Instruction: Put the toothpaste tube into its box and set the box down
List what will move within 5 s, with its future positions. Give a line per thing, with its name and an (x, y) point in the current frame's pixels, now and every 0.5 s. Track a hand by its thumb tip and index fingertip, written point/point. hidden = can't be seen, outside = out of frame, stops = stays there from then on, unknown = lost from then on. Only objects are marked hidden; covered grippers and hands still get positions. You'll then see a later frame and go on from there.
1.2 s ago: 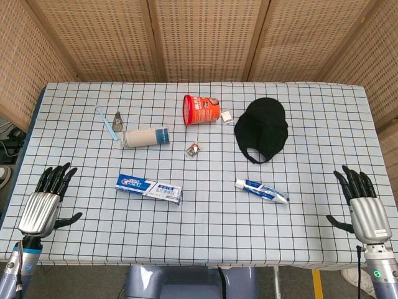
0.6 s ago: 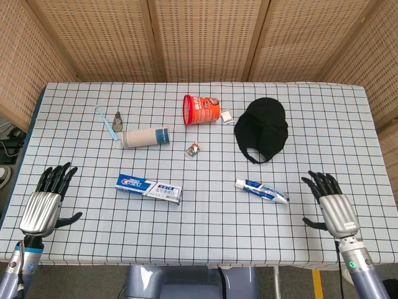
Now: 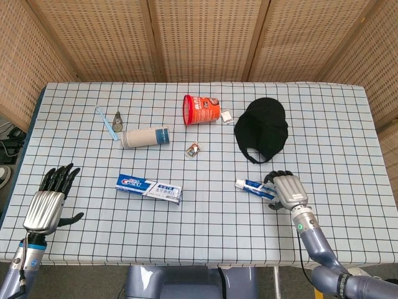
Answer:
blue and white toothpaste tube: (262, 191) (262, 191) (264, 192) (265, 192) (268, 195) (270, 196) (272, 198) (272, 199) (270, 193) (267, 176) (262, 162)
blue and white toothpaste box: (149, 189) (149, 189) (149, 189) (149, 189) (149, 189) (149, 189) (149, 189) (151, 187) (159, 181) (171, 173) (179, 172)
left robot hand: (83, 214)/(80, 168) (84, 214)/(81, 168) (84, 213)/(81, 167) (86, 213)/(84, 168) (110, 209)/(122, 168) (134, 204)/(155, 172) (140, 199)/(157, 173) (142, 196)/(154, 174) (150, 191)/(156, 171) (165, 185)/(168, 164) (173, 185)/(175, 163)
right robot hand: (269, 206)/(264, 182) (261, 199)/(257, 177) (265, 198)/(264, 183) (269, 198)/(270, 188) (274, 200)/(275, 191) (276, 202)/(280, 193) (278, 204)/(281, 195) (279, 204)/(281, 195) (278, 198)/(280, 189) (276, 182)/(278, 172) (275, 169)/(274, 157)

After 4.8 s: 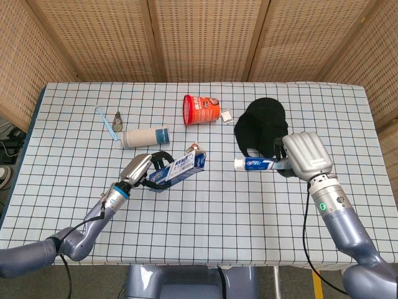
blue and white toothpaste tube: (266, 164) (257, 161) (251, 163) (248, 165) (237, 171) (220, 174) hidden hidden hidden hidden hidden
blue and white toothpaste box: (177, 171) (183, 173) (188, 174) (192, 175) (200, 175) (206, 176) (210, 174) (211, 171) (205, 161) (187, 163) (153, 173)
left robot hand: (170, 184)/(173, 163) (176, 186)/(179, 164) (180, 187)/(184, 165) (185, 188)/(189, 166) (192, 188)/(197, 165) (198, 188)/(201, 166) (201, 188)/(205, 164) (203, 185)/(205, 162) (197, 178)/(197, 152) (178, 179)/(180, 154) (144, 184)/(147, 164)
right robot hand: (277, 170)/(278, 159) (271, 168)/(269, 156) (265, 169)/(262, 157) (262, 171)/(259, 158) (256, 175)/(252, 162) (245, 179)/(238, 164) (235, 179)/(211, 138) (274, 156)/(256, 96) (331, 154)/(322, 92) (312, 174)/(310, 126) (313, 199)/(306, 157)

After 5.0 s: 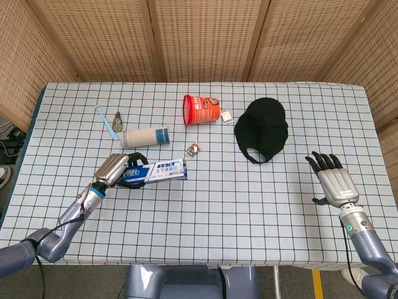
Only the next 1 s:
blue and white toothpaste box: (153, 173) (150, 182) (150, 186)
left robot hand: (144, 184)/(147, 164) (144, 192)/(147, 173) (147, 193)/(151, 151)
right robot hand: (313, 199)/(306, 157) (316, 207)/(308, 165) (320, 207)/(314, 164)

